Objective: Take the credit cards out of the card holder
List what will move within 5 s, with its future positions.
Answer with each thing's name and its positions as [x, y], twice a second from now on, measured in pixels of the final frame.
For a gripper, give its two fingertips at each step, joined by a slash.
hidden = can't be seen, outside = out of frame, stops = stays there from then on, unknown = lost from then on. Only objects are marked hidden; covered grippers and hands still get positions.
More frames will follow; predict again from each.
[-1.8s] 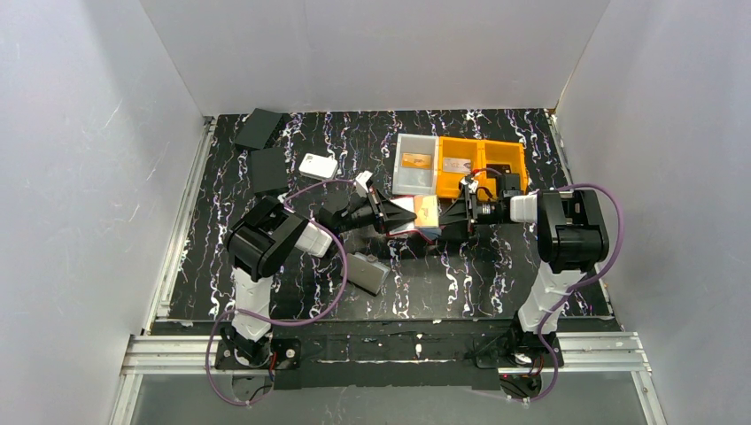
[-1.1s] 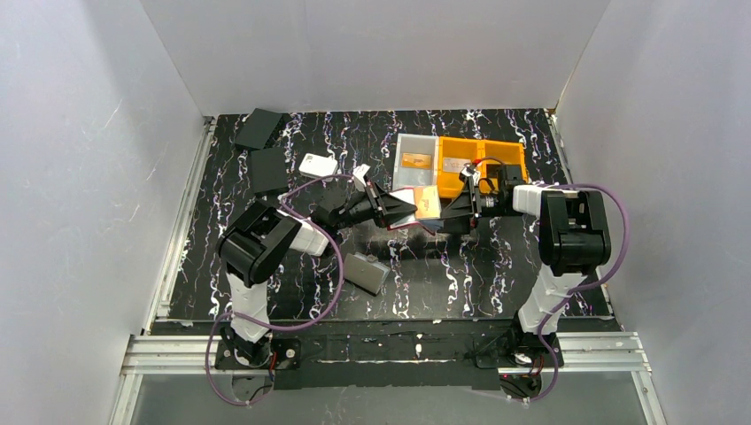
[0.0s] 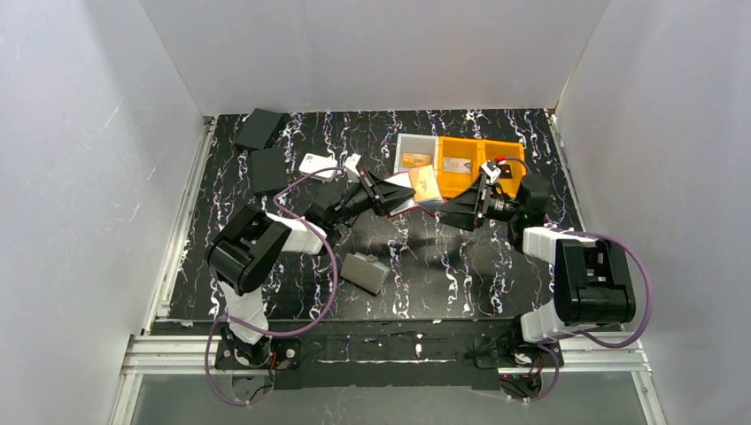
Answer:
red card holder: [413, 191] [416, 194] [419, 198] [422, 201] [422, 205] [422, 205] [422, 208] [422, 212] [415, 231] [412, 232] [409, 232]
orange credit card: [425, 184] [428, 187] [432, 192] [434, 196] [434, 200] [434, 200] [434, 203] [432, 207] [423, 225] [420, 226] [416, 226]
robot's left gripper: [414, 190]/[414, 190] [418, 194]/[418, 194] [424, 200]/[424, 199] [423, 203]/[423, 202] [423, 207]/[423, 206] [423, 207]/[423, 207] [422, 209]/[422, 209] [419, 217]/[419, 216] [408, 227]/[409, 226] stops
robot's right gripper: [440, 206]/[440, 217] [446, 201]/[445, 212] [445, 202]/[444, 210] [447, 203]/[447, 204] [446, 203]/[446, 206] [446, 204]/[446, 204] [448, 207]/[448, 207] [447, 215]/[447, 215] [447, 230]/[447, 230] [431, 236]/[433, 239] [430, 237]/[433, 242]

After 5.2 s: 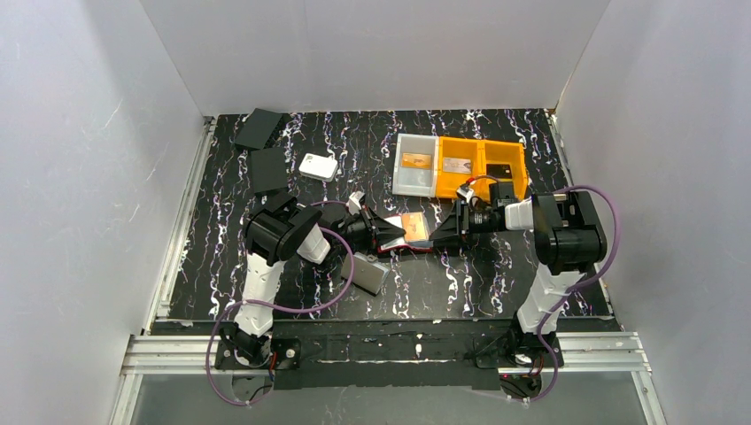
orange credit card: [414, 227] [418, 228] [418, 228] [417, 228] [413, 231] [407, 233] [405, 231] [413, 227] [427, 229] [433, 218] [441, 181]
robot's left gripper: [406, 232]/[406, 231] [410, 234]/[411, 233] [410, 234]/[410, 234] [408, 235]/[408, 234] [402, 237]/[402, 237] [397, 238]/[397, 238] [397, 237]/[398, 237] [411, 232]/[411, 232] [421, 232]/[421, 231] [405, 235]/[409, 220] [352, 207]/[361, 200]
robot's right gripper: [429, 237]/[433, 242] [428, 236]/[431, 242] [429, 238]/[429, 238] [434, 238]/[434, 238] [438, 240]/[438, 240] [439, 239]/[441, 243] [444, 229]/[453, 230] [431, 229]/[435, 228] [431, 222]/[431, 223] [438, 214]/[438, 214] [446, 167]/[446, 167]

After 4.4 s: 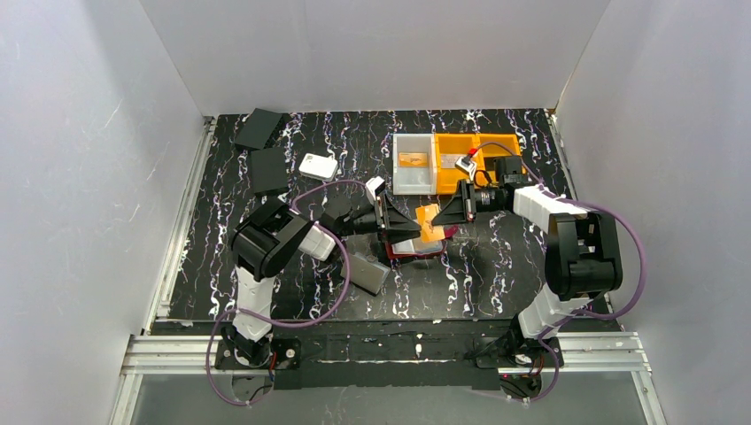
orange credit card: [429, 223] [442, 194] [439, 144] hidden hidden hidden hidden hidden hidden hidden hidden
robot's left gripper: [420, 234]/[421, 228] [383, 216]/[391, 209] [346, 222]/[353, 208] [305, 202]/[331, 208] [298, 226]/[326, 231] stops
robot's right gripper: [432, 221]/[432, 221] [447, 198]/[447, 198] [435, 141]/[435, 141] [423, 149]/[423, 149] [409, 159]/[409, 159] [409, 158]/[409, 158] [411, 157]/[411, 157] [414, 156]/[414, 156] [415, 164]/[415, 164] stops

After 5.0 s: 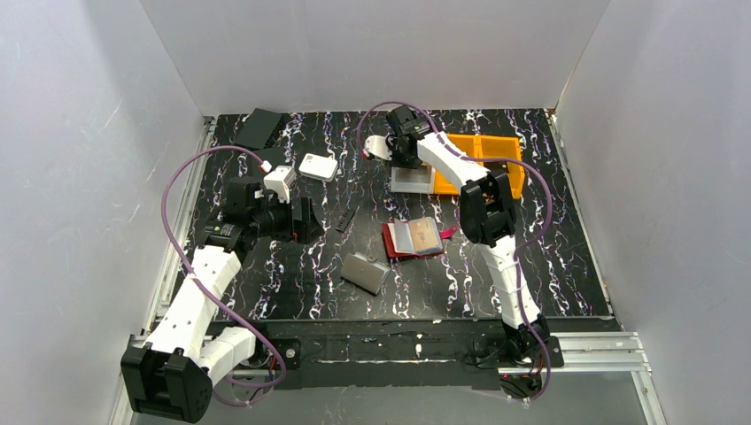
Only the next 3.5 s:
robot's left gripper: [295, 226]/[323, 231] [295, 226]/[324, 230] [320, 229]/[343, 224] [387, 242]/[410, 240] [408, 237]/[424, 236] [401, 249]/[409, 249] stops
robot's right gripper: [414, 166]/[414, 160] [416, 148]/[420, 133] [430, 169]/[446, 146] [447, 217]/[455, 215] [438, 220]/[438, 220] [433, 233]/[433, 233] stops

